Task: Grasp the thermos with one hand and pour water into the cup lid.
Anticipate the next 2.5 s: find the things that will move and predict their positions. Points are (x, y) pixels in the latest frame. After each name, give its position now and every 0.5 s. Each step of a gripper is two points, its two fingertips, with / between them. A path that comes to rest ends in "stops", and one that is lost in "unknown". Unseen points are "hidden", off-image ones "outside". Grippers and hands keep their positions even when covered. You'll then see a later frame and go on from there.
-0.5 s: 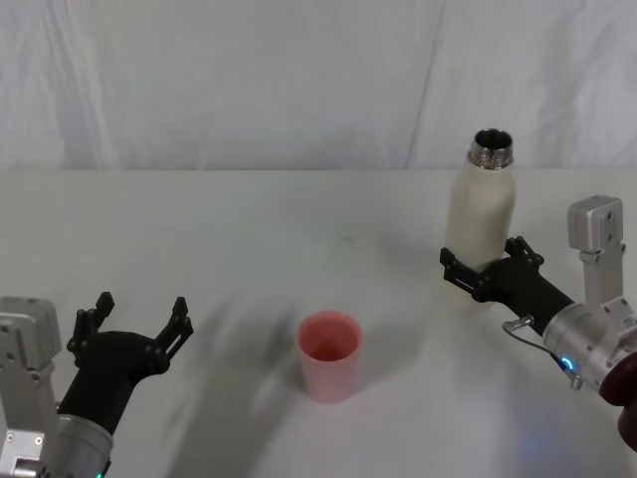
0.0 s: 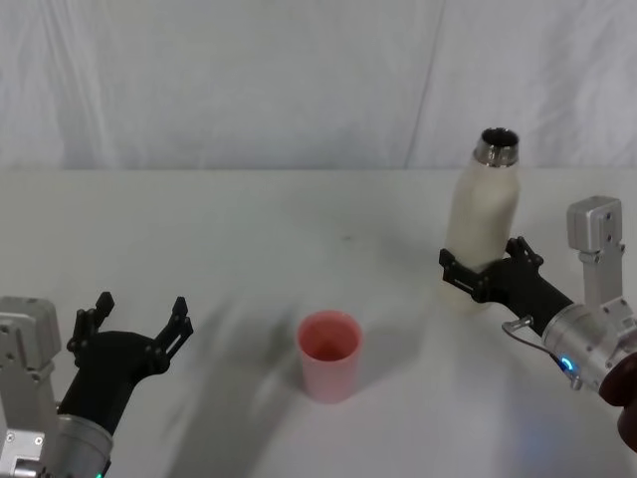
robot's right gripper: (441, 249)/(490, 232) (441, 248)/(491, 231) (452, 254)/(503, 236) (462, 272)/(516, 254) (462, 284)/(520, 265) (460, 283)/(518, 263)

